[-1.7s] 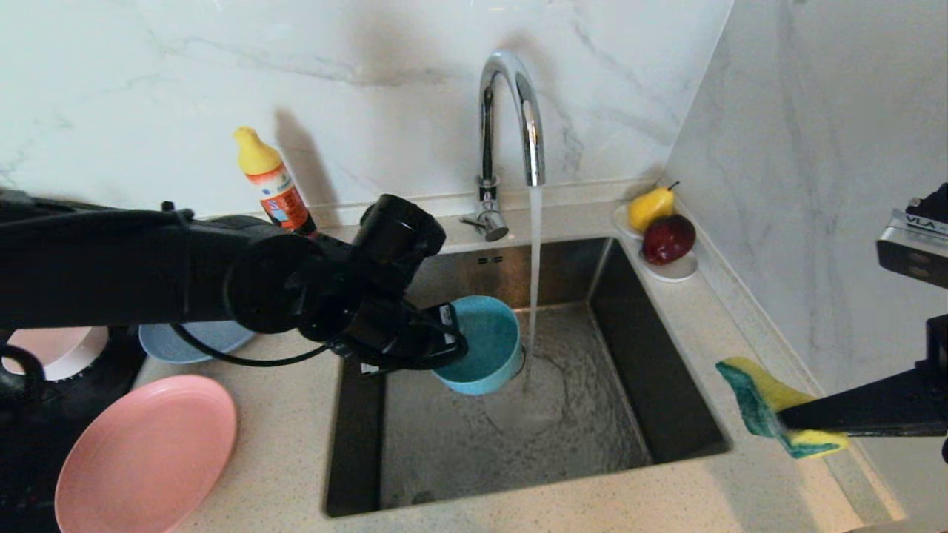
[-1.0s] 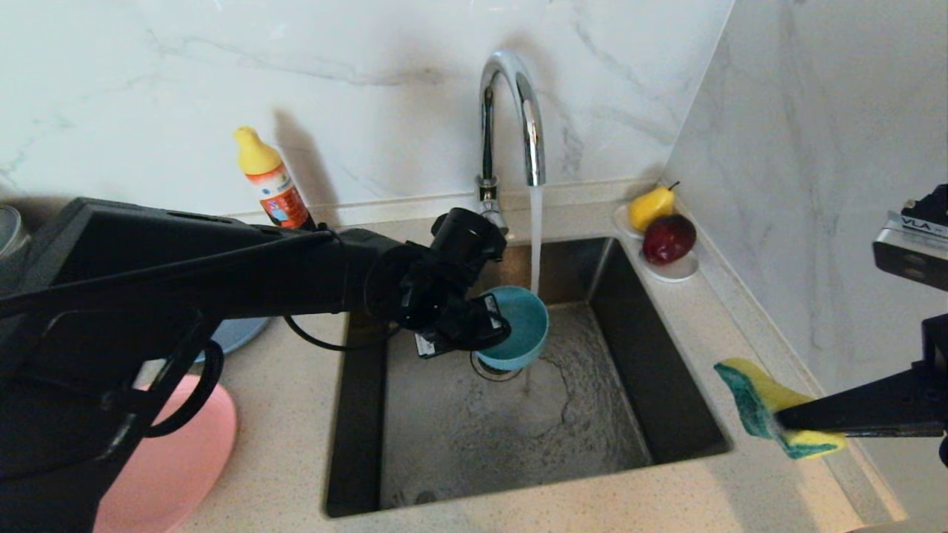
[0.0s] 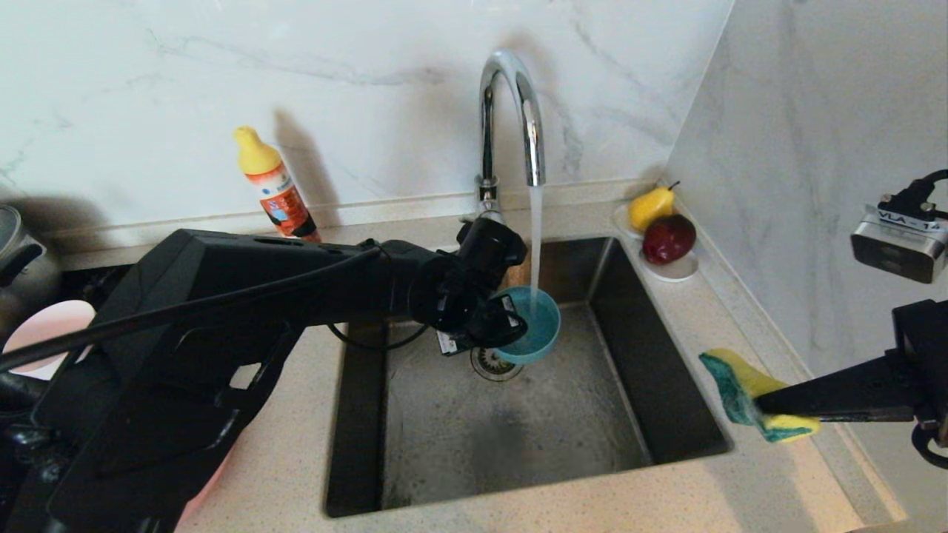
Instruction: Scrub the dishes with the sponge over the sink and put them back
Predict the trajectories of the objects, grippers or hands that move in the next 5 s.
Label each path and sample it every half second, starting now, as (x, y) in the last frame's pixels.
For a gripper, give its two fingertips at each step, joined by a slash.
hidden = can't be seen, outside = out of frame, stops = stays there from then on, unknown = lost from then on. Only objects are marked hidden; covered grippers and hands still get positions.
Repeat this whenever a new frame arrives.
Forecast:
teal bowl: (523, 326) (480, 315) (434, 280) (413, 248) (410, 233) (409, 233) (401, 212) (391, 191) (391, 193) (390, 240) (397, 344)
yellow and green sponge: (755, 397) (754, 400) (754, 403) (752, 401) (744, 402) (725, 400) (716, 399) (714, 399) (718, 395) (733, 403) (726, 412)
robot's left gripper: (486, 334)/(488, 333) (442, 327)/(444, 326) (391, 285)/(393, 284) (372, 244)/(375, 244) (363, 207)/(366, 206) (365, 216)/(367, 216) (361, 199)/(363, 199) (349, 179)/(351, 179) (350, 177)/(352, 177) (359, 230)/(362, 229) (359, 351)/(362, 352)
robot's right gripper: (763, 404)/(764, 404) (763, 408)/(764, 409) (763, 412)/(764, 412) (761, 410)/(762, 410) (752, 410)/(753, 411) (728, 406)/(729, 407) (722, 406)/(723, 406) (720, 404)/(721, 404) (723, 401)/(724, 401) (744, 411)/(744, 411) (742, 423)/(742, 423)

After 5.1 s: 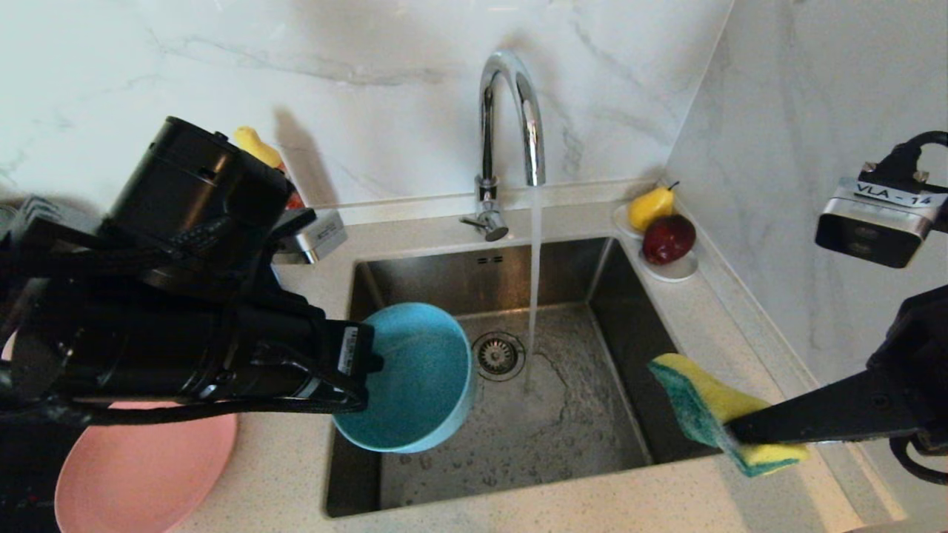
teal bowl: (400, 378) (466, 381) (483, 400) (483, 400) (486, 405) (495, 413) stops
yellow and green sponge: (721, 415) (672, 449) (603, 445) (550, 426) (534, 418) (516, 395) (503, 391) (497, 398) (514, 389) (531, 381) (544, 375)
robot's left gripper: (371, 364)/(374, 365) (422, 359)/(425, 360) (439, 373)/(442, 373) (437, 373)/(440, 373) (436, 373)/(439, 374) (445, 381)/(448, 382) stops
robot's right gripper: (734, 427)/(735, 428) (682, 466)/(682, 466) (607, 460)/(608, 460) (548, 435)/(550, 435) (528, 420)/(529, 421) (510, 397)/(512, 397) (503, 395)/(505, 395) (497, 407)/(498, 407) (514, 371)/(515, 371) (550, 359)/(552, 359) (560, 376)/(561, 377)

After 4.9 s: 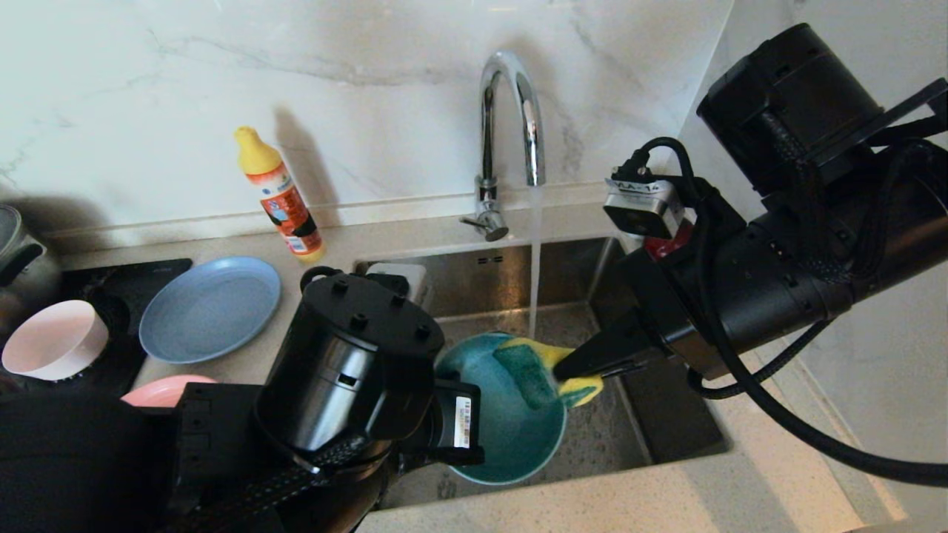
teal bowl: (495, 409) (496, 404) (497, 399) (498, 394) (495, 395) (493, 394) (490, 373) (486, 353) (495, 341) (508, 336) (512, 333)
yellow and green sponge: (545, 373) (537, 388) (528, 403) (521, 415) (540, 372) (561, 332) (624, 335) (687, 337) (747, 333) (764, 329) (763, 329)
robot's left gripper: (446, 378)/(449, 378) (448, 370)/(451, 370) (449, 366)/(452, 366) (448, 365)/(451, 366) (447, 365)/(450, 365) (442, 367)/(445, 367) (411, 348)/(414, 348) (422, 348)/(424, 348) (459, 338)/(461, 337) (475, 335)/(477, 335) (481, 332)/(482, 332)
robot's right gripper: (562, 372)/(564, 373) (521, 418)/(522, 418) (492, 449)/(494, 449) (518, 420)/(520, 421) (555, 360)/(557, 360) (576, 306)/(577, 307) (638, 290)/(639, 291) (698, 316)/(699, 317) (758, 331)/(759, 332) (776, 328)/(776, 329) (773, 328)/(774, 330)

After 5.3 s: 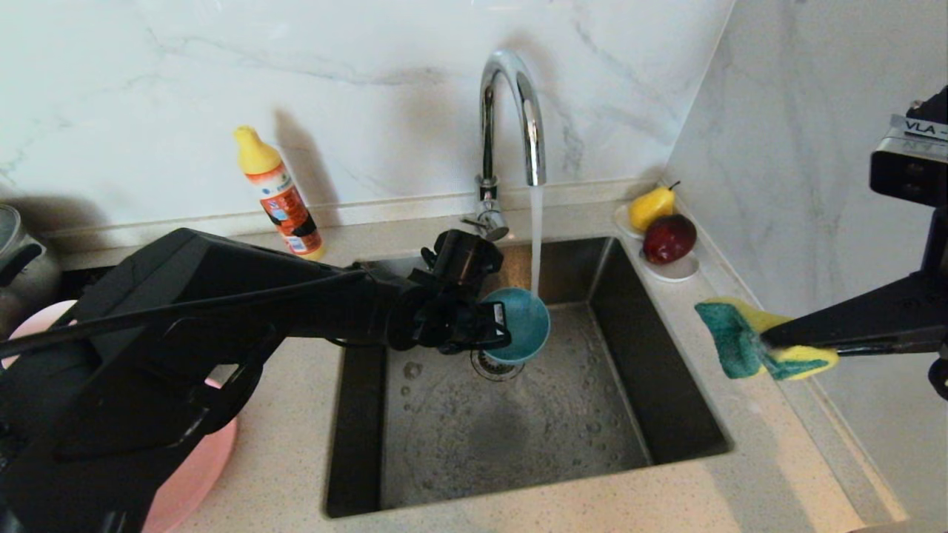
teal bowl: (511, 327) (501, 329) (461, 292) (428, 265) (402, 205) (373, 158) (352, 140) (351, 222) (227, 243) (91, 279) (7, 334)
yellow and green sponge: (760, 339) (763, 343) (758, 351) (755, 357) (749, 357) (744, 360) (744, 361) (754, 359) (762, 364) (758, 367) (743, 370)
robot's left gripper: (479, 326)/(481, 325) (470, 330)/(472, 330) (420, 294)/(422, 293) (387, 256)/(389, 256) (359, 195)/(362, 194) (327, 150)/(330, 150) (307, 125)/(310, 125) (336, 224)/(338, 224) (234, 238)/(237, 237) (41, 303)/(44, 301) outside
robot's right gripper: (771, 339)/(772, 340) (772, 342)/(773, 343) (769, 352)/(770, 353) (767, 359)/(767, 360) (759, 360)/(759, 361) (754, 363)/(755, 364) (753, 364)/(754, 365) (764, 360)/(764, 360) (773, 364)/(773, 365) (769, 368)/(770, 369) (752, 371)/(753, 372)

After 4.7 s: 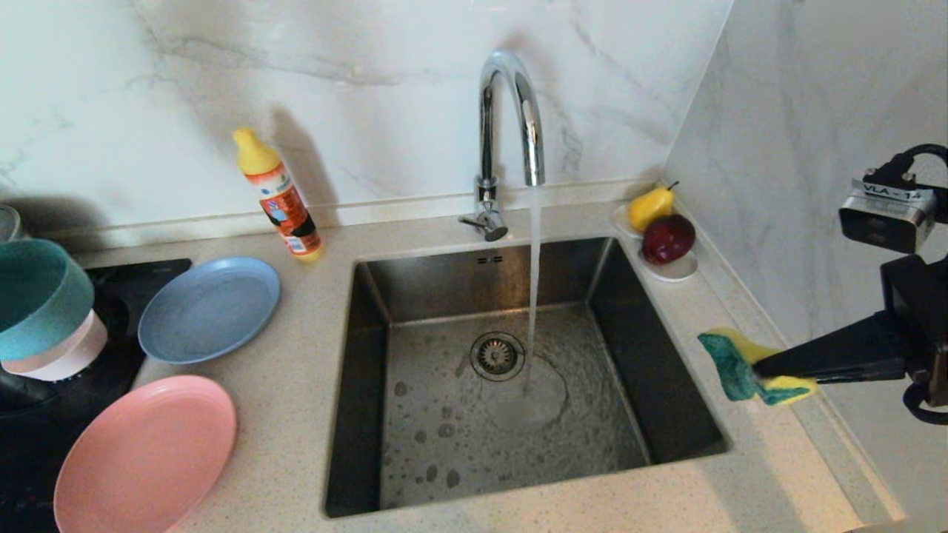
teal bowl: (24, 301) (2, 364) (0, 404) hidden hidden (2, 436) stops
yellow and green sponge: (752, 367) (737, 369) (729, 365) stops
robot's left gripper: outside outside outside outside outside outside outside outside (20, 340)/(22, 339) (82, 369)/(113, 351) (105, 377)/(159, 341)
robot's right gripper: (762, 370)/(762, 371) (746, 373)/(747, 374) (737, 368)/(737, 369) (734, 366)/(734, 367) (734, 365)/(735, 366) (736, 364)/(737, 365) (738, 362)/(739, 363) (738, 361)/(739, 362) (738, 366)/(739, 367) stops

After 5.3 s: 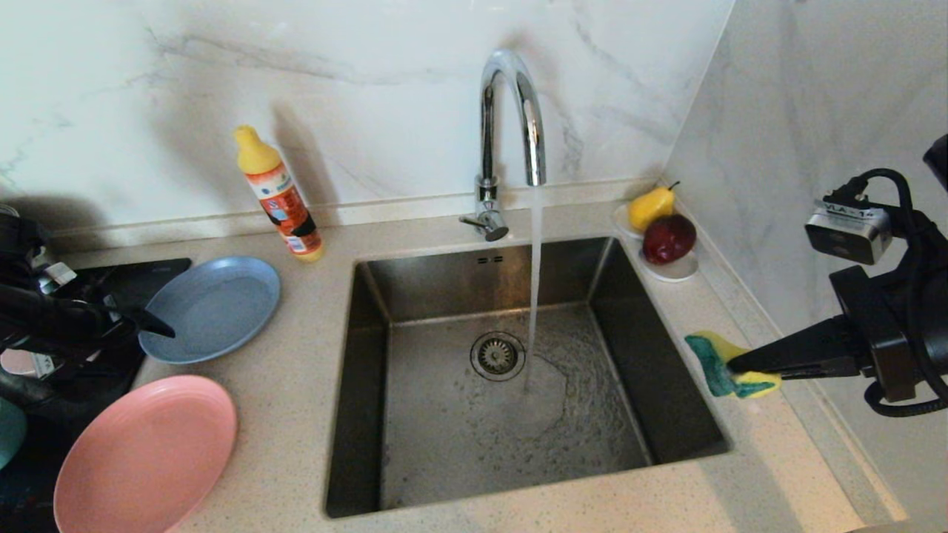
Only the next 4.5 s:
yellow and green sponge: (730, 366) (733, 364) (736, 362) (737, 361) (740, 359) (739, 357) (738, 357) (738, 355) stops
blue plate: (210, 309) (210, 309) (210, 309) (210, 309) (213, 308) (224, 303) (216, 301) (189, 284) (152, 230) (145, 169)
robot's left gripper: (111, 374)/(169, 334) (139, 358)/(197, 316) (148, 353)/(206, 311) (145, 351)/(205, 309) (157, 350)/(217, 310) (168, 341)/(197, 322) (150, 334)/(152, 333) (113, 311)/(114, 311) (56, 263)/(57, 262) (30, 200)/(31, 199)
robot's right gripper: (737, 367)/(737, 368) (738, 366)/(739, 367) (743, 363)/(744, 364) (744, 361)/(745, 362) (747, 359)/(747, 360) (747, 357)/(748, 358) stops

